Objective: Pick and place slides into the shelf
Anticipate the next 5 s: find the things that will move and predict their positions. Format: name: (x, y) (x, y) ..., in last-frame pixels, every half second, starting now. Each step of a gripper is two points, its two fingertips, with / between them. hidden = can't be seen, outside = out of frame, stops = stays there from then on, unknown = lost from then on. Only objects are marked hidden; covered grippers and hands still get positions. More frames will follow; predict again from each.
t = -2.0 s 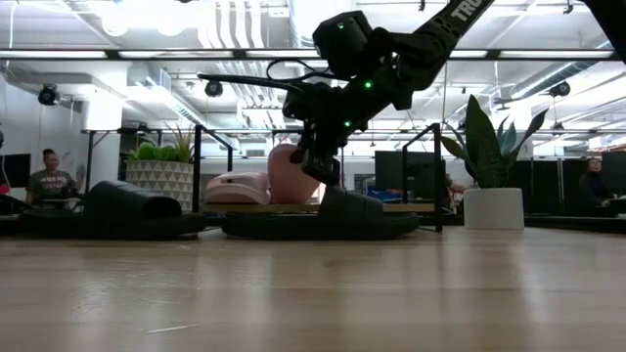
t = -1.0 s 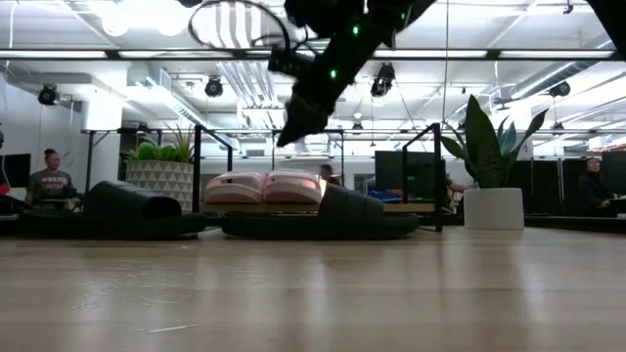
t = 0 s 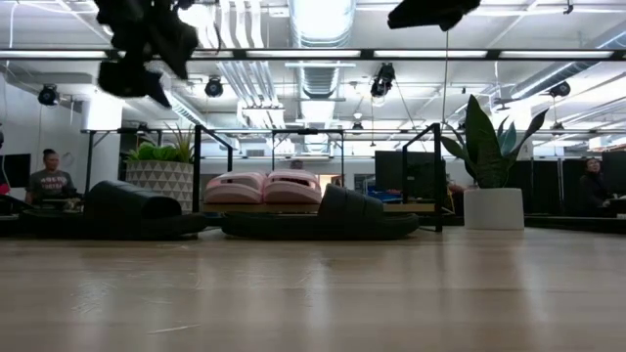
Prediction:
black slide sandal: (114, 215) (114, 215) (114, 215) (114, 215) (118, 207) (125, 164) (185, 95) (245, 26) (266, 8) (278, 3) (284, 3)
robot's left gripper: (170, 102)/(185, 78) (122, 148)/(146, 133) (82, 176)/(106, 170) (109, 197)/(132, 185) (126, 205)/(133, 198) (160, 147)/(160, 146) (213, 37)/(213, 37) outside outside outside outside
robot's right gripper: (390, 19)/(389, 23) (397, 37)/(395, 40) (397, 38)/(396, 40) (397, 38)/(396, 40) (397, 39)/(396, 41) (398, 36)/(397, 38) (392, 6)/(392, 9) outside outside outside outside

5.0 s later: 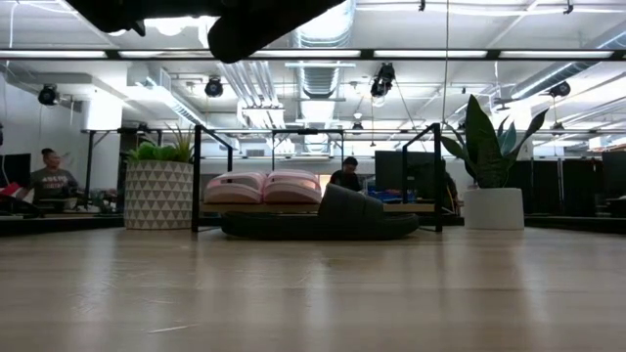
black slide sandal: (284, 3) (321, 11) (352, 15) (369, 16) (367, 13) (357, 22) (356, 31) (352, 35) (343, 41) (341, 48) (354, 84)
robot's left gripper: outside outside outside outside outside outside outside/(351, 3) outside outside outside/(336, 0) (332, 61)/(332, 61)
robot's right gripper: outside outside outside outside outside outside outside outside/(406, 2) outside outside outside

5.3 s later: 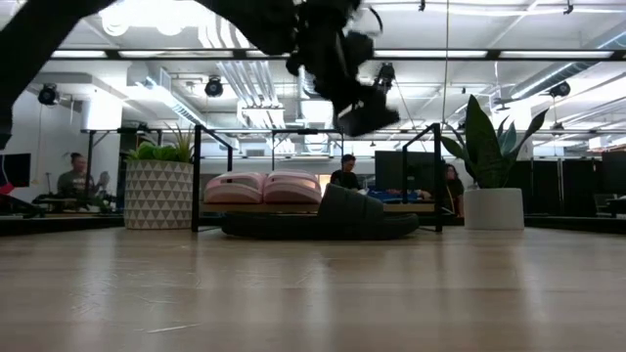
black slide sandal: (364, 110) (356, 138) (348, 166) (345, 176) (346, 180) (347, 186) stops
robot's left gripper: (344, 99)/(344, 99) (334, 144)/(334, 144) (327, 163)/(327, 163) (324, 168)/(324, 168) (329, 171)/(332, 174) (327, 167)/(339, 174) (323, 128)/(332, 128) (313, 142)/(322, 123) (321, 162)/(339, 146) (319, 185)/(337, 169) (326, 193)/(344, 176)

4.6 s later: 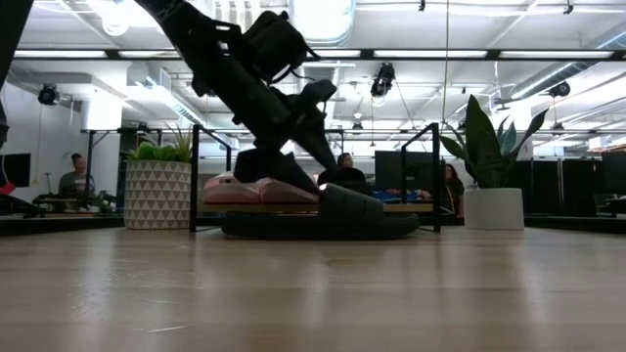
black slide sandal: (323, 217) (327, 217) (328, 217) (337, 204) (334, 109) (327, 57) (323, 23) (325, 12) (327, 6) (336, 6) (342, 6)
robot's left gripper: (316, 190)/(334, 174) (326, 197)/(344, 180) (346, 203)/(359, 188) (357, 187)/(357, 187) (353, 77)/(353, 77) (330, 29)/(330, 29) outside outside outside outside outside

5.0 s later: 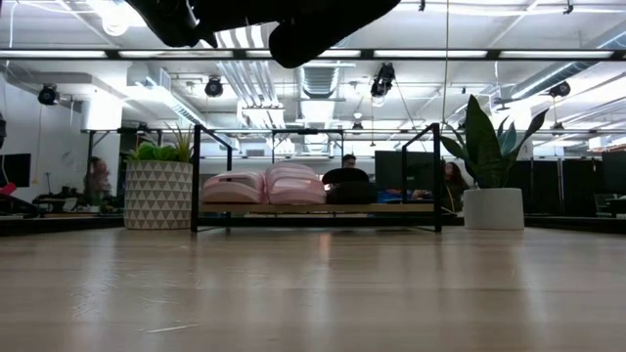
black slide sandal: (342, 6) (363, 29) (365, 32) (364, 40) (368, 52) (369, 64) (357, 86) (366, 92) (378, 117) (390, 146) (398, 166)
robot's left gripper: outside outside outside outside/(356, 29) outside/(372, 24) (375, 12)/(375, 12) (348, 47)/(348, 48) (345, 84)/(345, 84) (361, 112)/(361, 112) (366, 147)/(366, 147) (366, 154)/(366, 154)
robot's right gripper: outside (406, 1)/(406, 2) (404, 7)/(404, 9) (400, 12)/(400, 13) (403, 15)/(403, 16) (403, 16)/(403, 20) (409, 21)/(418, 22) (411, 18)/(419, 20) stops

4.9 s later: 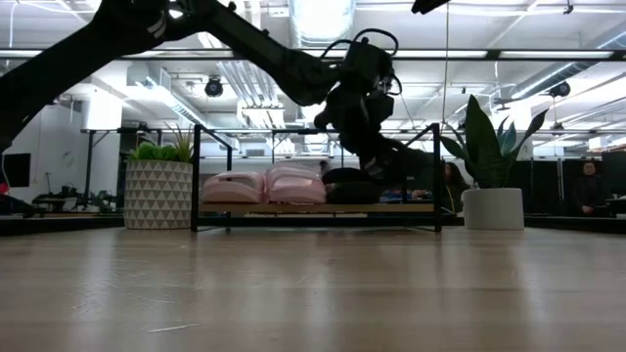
black slide sandal: (398, 165) (397, 171) (396, 184) stops
robot's left gripper: (366, 153)/(366, 153) (367, 158)/(369, 159) (370, 164)/(386, 175) (372, 147)/(385, 156) (355, 18)/(355, 18) outside (142, 40)/(141, 39) (142, 58)/(141, 57) (142, 61)/(141, 60) (145, 77)/(144, 76) (145, 79)/(144, 78)
robot's right gripper: (414, 18)/(421, 19) (414, 19)/(421, 20) (414, 19)/(421, 20) (415, 19)/(421, 20) (417, 24)/(423, 27) (403, 25)/(408, 28) (394, 9)/(397, 13) outside (437, 71)/(435, 73) (452, 53)/(452, 53) (498, 65)/(498, 65)

